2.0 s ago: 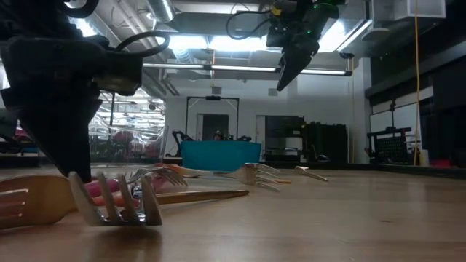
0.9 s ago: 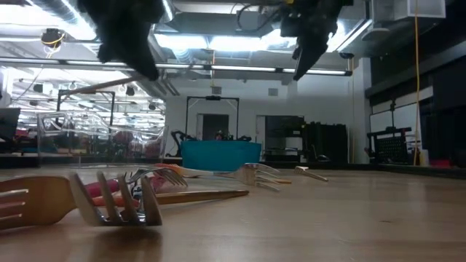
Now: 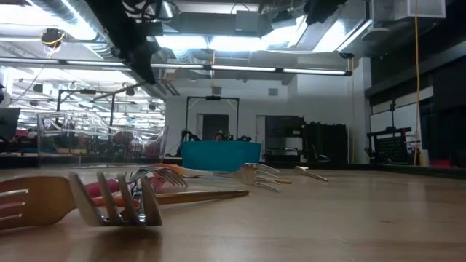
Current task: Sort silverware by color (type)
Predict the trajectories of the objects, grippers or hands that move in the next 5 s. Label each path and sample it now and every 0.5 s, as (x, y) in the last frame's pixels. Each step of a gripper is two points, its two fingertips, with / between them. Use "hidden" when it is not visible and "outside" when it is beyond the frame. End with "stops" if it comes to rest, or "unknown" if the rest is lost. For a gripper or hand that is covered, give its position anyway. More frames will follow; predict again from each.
gold-handled fork: (137, 85) (121, 114) (103, 144) (107, 146) (105, 150) (101, 155) (96, 160) stops
robot's left gripper: (153, 84)/(153, 84) (127, 114)/(128, 114) (117, 144)/(117, 144) (126, 144)/(126, 144) (123, 148)/(123, 149) (122, 156)/(122, 156) (118, 156)/(119, 157) (119, 153)/(121, 153) (134, 122)/(135, 122) (161, 93)/(162, 92) (167, 87)/(168, 86)
robot's right gripper: (313, 15)/(309, 21) outside/(318, 6) (324, 0)/(317, 7) (324, 0)/(317, 7) (324, 0)/(317, 7) (324, 0)/(317, 7) (325, 1)/(319, 8) (336, 11)/(330, 16) (354, 24)/(346, 28) (323, 62)/(316, 60) (315, 121)/(308, 120)

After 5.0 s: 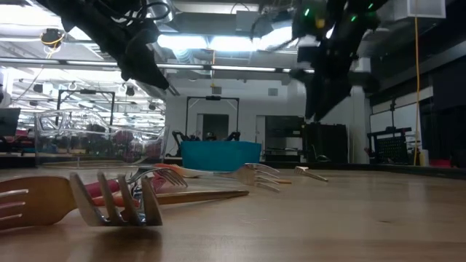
gold-handled fork: (310, 173) (310, 173) (304, 173) (298, 173) (293, 173) (290, 174) (288, 174) (287, 174) (286, 172) (260, 136) (223, 93)
robot's left gripper: (167, 87)/(168, 86) (168, 86)/(169, 85) (168, 86)/(169, 85) (168, 86)/(169, 85) (168, 86)/(169, 85) (168, 86)/(169, 85) (168, 86)/(169, 85) (168, 86)/(169, 85) (168, 86)/(169, 85) (169, 85)/(170, 83) (168, 81)/(172, 72)
robot's right gripper: (315, 121)/(308, 120) (312, 165)/(304, 164) (306, 173)/(298, 171) (305, 173)/(298, 171) (296, 171)/(289, 169) (290, 169)/(283, 166) (293, 177)/(286, 175) (292, 177)/(291, 177) (291, 173)/(291, 173) (266, 146)/(266, 146) (221, 91)/(221, 91)

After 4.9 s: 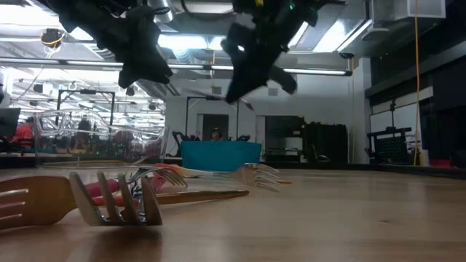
gold-handled fork: (226, 96) (209, 82) (200, 75) (200, 75) (201, 77) (201, 75) (181, 78) (146, 85) (131, 103) (115, 122) (99, 140)
robot's left gripper: (169, 81)/(171, 75) (185, 60)/(188, 47) (195, 80)/(200, 68) (198, 83)/(203, 71) (199, 80)/(200, 78) (200, 80)/(200, 79) (198, 84)/(198, 83) (150, 88)/(151, 87) (108, 106)/(108, 106) (106, 122)/(107, 123) (101, 139)/(101, 139)
robot's right gripper: (228, 100)/(228, 100) (212, 80)/(212, 80) (212, 80)/(212, 80) (212, 80)/(212, 80) (213, 80)/(213, 80) (213, 80)/(212, 79) (220, 82)/(216, 76) (252, 84)/(247, 80) (248, 81)/(243, 79) stops

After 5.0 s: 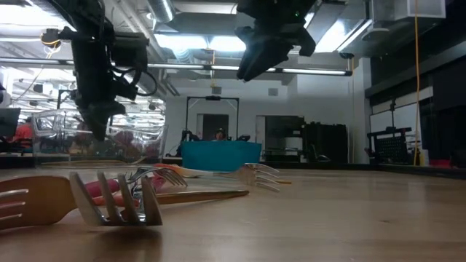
gold-handled fork: (99, 140) (99, 143) (98, 155) (98, 162) stops
gold-handled fork: (239, 178) (239, 178) (239, 178) (239, 178) (239, 178) (239, 178) (239, 178) (238, 178) (238, 178) (242, 170) (264, 135)
robot's left gripper: (101, 139)/(101, 139) (99, 140)/(100, 141) (99, 141)/(100, 143) (99, 141)/(100, 143) (103, 133)/(104, 134) (108, 114)/(110, 114) (109, 112)/(111, 112) (109, 112)/(111, 112) (110, 112)/(112, 112) stops
robot's right gripper: (245, 79)/(240, 77) (245, 79)/(240, 77) (245, 79)/(240, 77) (245, 76)/(239, 75) (241, 65)/(235, 67) (231, 68)/(229, 72) (214, 125)/(214, 126) (217, 177)/(218, 174) (218, 180)/(218, 177) (218, 179)/(218, 179) (232, 153)/(232, 153)

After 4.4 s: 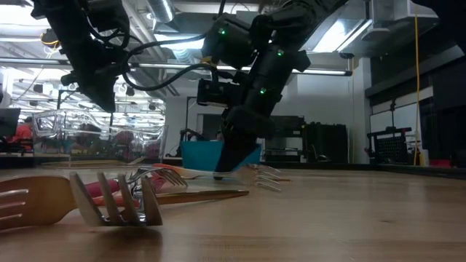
gold-handled fork: (237, 178) (259, 142) (281, 107) (303, 71) (269, 60) (241, 39) (235, 25) (234, 11) (229, 9) (224, 9) (221, 11)
robot's left gripper: (112, 111)/(114, 111) (113, 111)/(115, 111) (115, 110)/(117, 110) (129, 103)/(131, 102) (176, 67)/(178, 66) (217, 45)/(218, 41) (227, 40)/(230, 27) (229, 28)/(232, 15) (229, 26)/(232, 12) (228, 27)/(231, 19) (229, 26)/(229, 24)
robot's right gripper: (218, 179)/(218, 179) (230, 170)/(230, 170) (260, 86)/(260, 86) (291, 69)/(291, 69) (263, 57)/(263, 57) (236, 30)/(236, 30) (230, 12)/(230, 12) outside outside outside (218, 3)/(218, 3)

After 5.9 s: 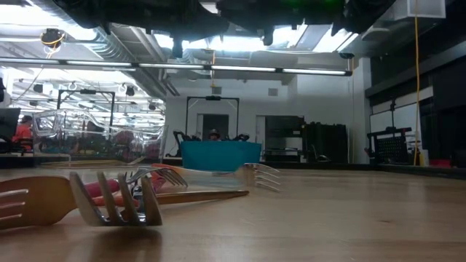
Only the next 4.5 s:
gold-handled fork: (221, 15) (199, 44) (151, 90) (116, 111) (110, 132) (107, 145) (105, 154) (103, 160) stops
robot's left gripper: (227, 28)/(228, 27) (205, 49)/(205, 49) (153, 95)/(153, 95) (115, 118)/(116, 118) (110, 133)/(110, 133) (104, 150)/(104, 151) (101, 155)/(102, 156) (101, 156)/(101, 157) (101, 156)/(102, 157) (104, 147)/(105, 148)
robot's right gripper: (217, 4)/(220, 12) (239, 36)/(243, 39) (242, 45)/(245, 48) (242, 46)/(245, 49) (243, 49)/(246, 51) (243, 49)/(246, 51) (243, 49)/(246, 51) (243, 49)/(246, 52) (242, 52)/(243, 57) (236, 77)/(239, 82)

